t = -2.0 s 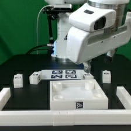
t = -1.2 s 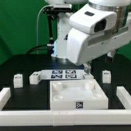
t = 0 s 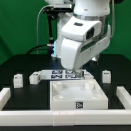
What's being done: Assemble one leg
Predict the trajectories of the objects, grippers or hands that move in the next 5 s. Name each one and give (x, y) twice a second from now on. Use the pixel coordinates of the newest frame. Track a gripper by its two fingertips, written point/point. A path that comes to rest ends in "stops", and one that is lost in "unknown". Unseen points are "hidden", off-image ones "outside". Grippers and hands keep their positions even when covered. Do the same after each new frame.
white square tabletop: (77, 95) (77, 95) (77, 95) (77, 95) (77, 95) (77, 95) (77, 96) (73, 96) (73, 97) (92, 101) (98, 101)
gripper: (81, 76)/(92, 67) (79, 76)/(88, 68) (77, 75)/(82, 68) (79, 81)/(79, 73) (74, 85)/(73, 77) (73, 89)/(73, 80) (73, 86)/(73, 83) (73, 84)/(73, 84) (74, 85)/(74, 84) (88, 89)/(87, 88) (92, 89)/(92, 88)

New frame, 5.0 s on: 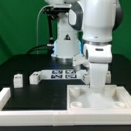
gripper: (92, 89)/(92, 88) (93, 92)/(91, 86) (93, 94)/(91, 84) (93, 91)/(91, 82) (95, 76)/(95, 69) (92, 76)/(99, 70) (89, 72)/(106, 70) (100, 69)/(119, 71) (98, 70)/(117, 71) (97, 70)/(115, 72) (98, 74)/(115, 74)

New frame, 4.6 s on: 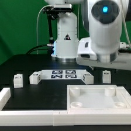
white table leg with markers: (107, 77) (107, 77) (107, 77) (108, 77) (108, 77) (108, 68) (109, 65) (110, 66) (113, 64) (116, 64) (113, 64)
gripper: (97, 70)/(114, 72) (99, 74)/(116, 74) (101, 76)/(118, 76) (105, 76)/(113, 76) (105, 76)/(113, 76) (103, 63)/(111, 64) (106, 66)/(114, 66) (106, 64)/(114, 64) (110, 62)/(119, 61) (111, 63)/(121, 61) (106, 61)/(116, 60)

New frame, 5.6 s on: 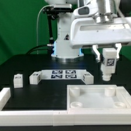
white table leg with markers: (109, 64) (110, 77) (115, 79) (117, 82) (119, 85) (121, 88) (121, 89) (120, 90) (119, 91) stops
gripper: (100, 63)/(111, 63) (104, 75)/(115, 74) (109, 77)/(119, 77) (111, 80)/(122, 79) (114, 84)/(124, 83) (114, 85)/(125, 84) (114, 88)/(125, 87) (113, 90)/(124, 90) (108, 91)/(127, 90) (106, 92)/(129, 90) (106, 88)/(129, 86)

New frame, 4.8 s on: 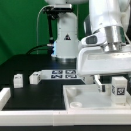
white square tabletop: (96, 100) (96, 100) (96, 100) (96, 100) (96, 100) (96, 100) (98, 99) stops
gripper: (105, 91)/(129, 89) (107, 88)/(130, 85) (105, 90)/(129, 85) (109, 90)/(123, 87) (111, 89)/(122, 87) (112, 88)/(123, 89) (116, 87)/(123, 90) (112, 86)/(128, 91) (109, 88)/outside (109, 90)/outside (115, 89)/(125, 87)

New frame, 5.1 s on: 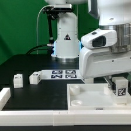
gripper: (115, 89)/(126, 87) (115, 87)/(126, 88) (115, 87)/(124, 90) (114, 86)/(126, 92) (108, 88)/outside (108, 90)/outside (110, 91)/(129, 88) (114, 90)/(125, 89) (114, 88)/(124, 91) (116, 88)/(122, 91) (111, 87)/(130, 92)

